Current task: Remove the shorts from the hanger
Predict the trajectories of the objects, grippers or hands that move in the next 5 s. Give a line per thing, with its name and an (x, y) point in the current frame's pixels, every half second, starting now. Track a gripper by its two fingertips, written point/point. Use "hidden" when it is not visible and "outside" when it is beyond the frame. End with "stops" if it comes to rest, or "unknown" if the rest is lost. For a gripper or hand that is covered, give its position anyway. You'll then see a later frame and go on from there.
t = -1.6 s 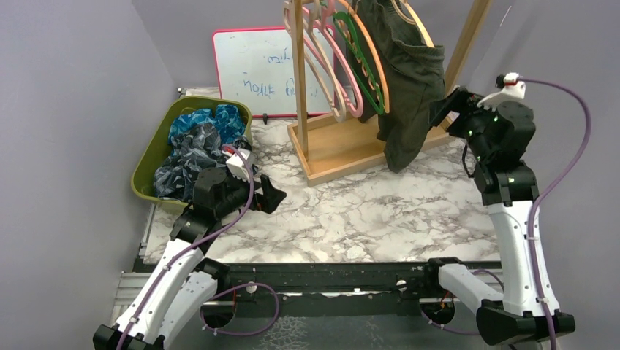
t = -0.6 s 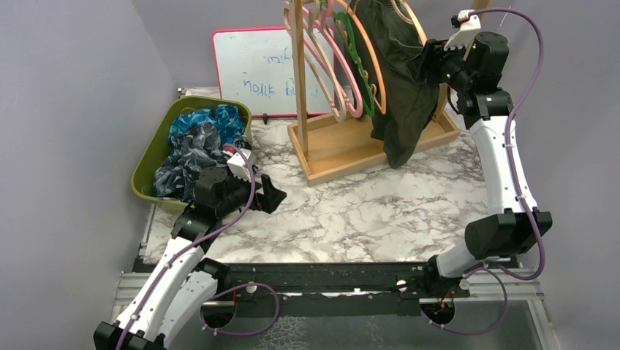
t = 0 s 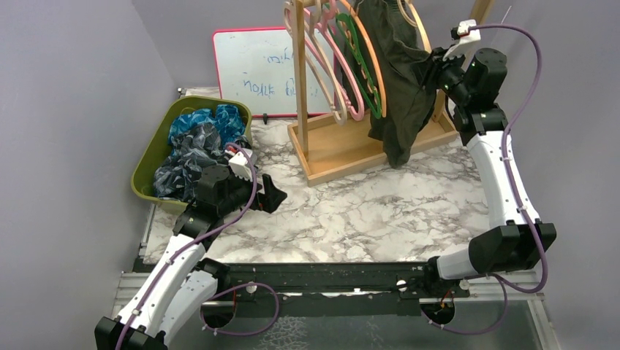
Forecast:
dark olive shorts: (396, 72) (397, 73) (399, 75) (397, 101) (381, 152) (352, 190) (347, 198) (347, 198) (347, 196) (346, 196) (333, 192)
pale yellow hanger: (407, 21) (411, 20) (415, 20) (416, 56) (400, 128) (362, 179) (353, 190) (351, 190) (350, 188) (347, 189) (328, 190)
robot's left gripper: (264, 186)/(286, 194) (264, 186)/(286, 194) (264, 186)/(286, 194) (264, 186)/(286, 194) (260, 185)/(283, 192) (261, 185)/(283, 190) (281, 182)/(296, 183) (307, 185)/(327, 189) (299, 177)/(321, 177) (307, 178)/(310, 178) (280, 173)/(280, 173)
robot's right gripper: (413, 64)/(419, 62) (413, 62)/(420, 60) (419, 52)/(425, 51) (423, 95)/(430, 94) (393, 189)/(397, 190) (376, 229)/(378, 228) (375, 232)/(376, 232) (374, 232)/(375, 231) (374, 228)/(375, 226) (371, 229)/(372, 228) (355, 229)/(358, 226)

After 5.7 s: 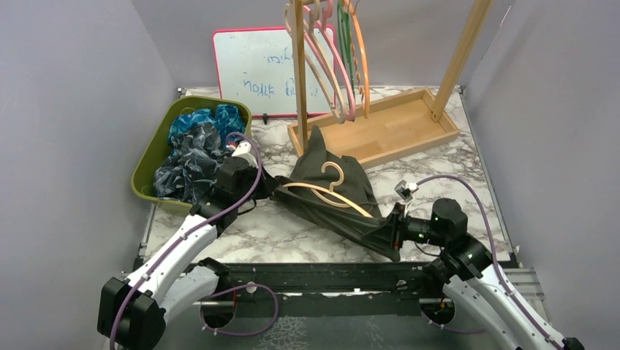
dark olive shorts: (337, 196) (333, 202) (330, 206) (331, 206) (332, 206) (332, 208) (332, 209) (331, 212) (329, 214) stops
pale yellow hanger: (329, 197) (322, 205) (317, 211) (321, 211) (325, 212) (330, 213) (326, 209) (320, 213) (319, 209) (320, 209) (314, 203)
robot's left gripper: (276, 180)/(276, 180) (285, 195)/(285, 195) (284, 198)/(284, 198) (282, 198)/(282, 198) (277, 184)/(277, 184) (272, 181)/(272, 181) (267, 186)/(267, 186) (267, 192)/(281, 191) (295, 200)/(312, 204) (317, 208)/(330, 209) (326, 207)/(331, 206)
robot's right gripper: (362, 237)/(364, 234) (351, 240)/(363, 233) (327, 220)/(338, 213) (318, 203)/(319, 203) (333, 208)/(333, 207) (343, 212)/(343, 212) (346, 214)/(346, 214) (334, 208)/(334, 208) stops

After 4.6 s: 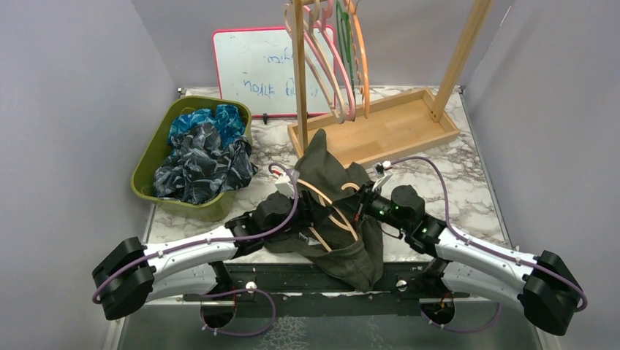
pale yellow hanger: (321, 209) (313, 202) (305, 196) (294, 191) (288, 194) (293, 202) (295, 203) (297, 204) (322, 196) (350, 184) (377, 169)
robot's left gripper: (319, 209)/(330, 210) (328, 207)/(331, 206) (318, 191)/(319, 191) (293, 174)/(293, 174) (294, 181)/(294, 181) (296, 188)/(296, 188) (297, 189)/(297, 189) (294, 186)/(294, 186) (295, 187)/(305, 181) (292, 182)/(313, 179) (281, 182)/(308, 184)
robot's right gripper: (334, 202)/(334, 202) (332, 205)/(332, 205) (339, 217)/(347, 211) (347, 240)/(354, 234) (340, 244)/(344, 233) (335, 243)/(337, 235) (338, 247)/(339, 234) (341, 242)/(341, 238) (350, 229)/(352, 226) (376, 217)/(378, 216) (401, 199)/(404, 200)

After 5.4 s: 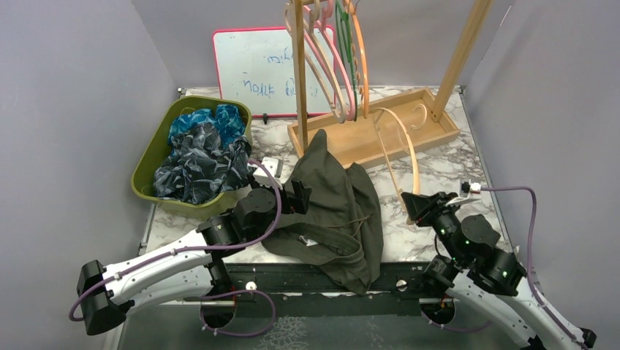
pale yellow hanger: (399, 157) (390, 130) (408, 79) (393, 67) (387, 56) (385, 45) (384, 38) (386, 41) (389, 45) (386, 47) (379, 49)
robot's left gripper: (281, 182)/(309, 188) (280, 184)/(308, 191) (277, 188)/(305, 197) (268, 193)/(295, 204) (264, 193)/(291, 200) (257, 192)/(285, 196) (252, 192)/(280, 194) (258, 193)/(286, 196) (272, 203)/(299, 208) (276, 212)/(302, 215) (283, 231)/(307, 233)
robot's right gripper: (405, 192)/(409, 192) (390, 165)/(396, 164) (406, 117)/(412, 117) (402, 117)/(407, 116) (399, 98)/(404, 96) (395, 78)/(400, 77) (388, 72)/(394, 71) (388, 99)/(399, 97) (382, 141)/(403, 138) (362, 197)/(375, 196) (335, 234)/(344, 230)

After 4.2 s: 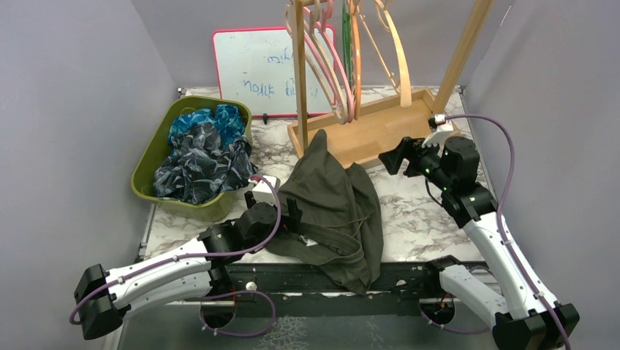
dark olive shorts: (326, 216) (326, 216) (326, 216) (329, 215) (332, 214) (332, 212) (333, 212) (322, 203) stops
pale yellow hanger: (389, 46) (383, 48) (376, 50) stops
robot's left gripper: (274, 206)/(301, 211) (278, 219)/(304, 220) (285, 237)/(308, 239) (287, 253)/(308, 253) (298, 246)/(317, 241) (316, 227)/(340, 223) (327, 222)/(333, 222) (308, 194)/(308, 194) (332, 223)/(344, 233) (326, 217)/(347, 232) (329, 221)/(331, 221)
robot's right gripper: (381, 155)/(402, 153) (349, 223)/(360, 222) (337, 241)/(345, 238) (352, 233)/(353, 233) (349, 237)/(350, 237) (342, 248)/(342, 248) (343, 247)/(344, 246) (369, 217)/(379, 218) (379, 219)/(390, 224) stops

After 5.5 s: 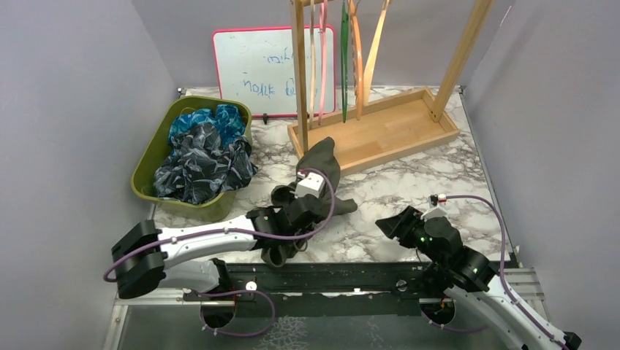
dark olive shorts: (306, 202) (278, 184) (250, 165) (196, 135) (182, 130) (199, 145) (202, 151) (208, 152) (226, 155) (235, 155) (235, 155)
green laundry basket with clothes: (193, 157) (193, 157) (193, 157) (193, 157) (193, 157) (193, 157) (193, 157) (200, 156) (220, 158) (231, 160) (231, 160)
robot's left gripper: (309, 210)/(312, 211) (287, 196)/(290, 196) (260, 161)/(263, 161) (184, 106)/(187, 105) (195, 127)/(198, 127) (208, 144)/(214, 144) (204, 150)/(230, 150) (211, 159)/(235, 157) (248, 166)/(268, 167) (219, 151)/(250, 150) (204, 169)/(235, 163)
robot's right gripper: (378, 221)/(390, 227) (378, 221)/(390, 227) (378, 220)/(390, 226) (378, 220)/(390, 226) (378, 220)/(390, 226) (377, 220)/(389, 226) (377, 221)/(389, 227) (377, 221)/(389, 227) (377, 221)/(389, 227) (382, 201)/(399, 204) (384, 167)/(415, 166)

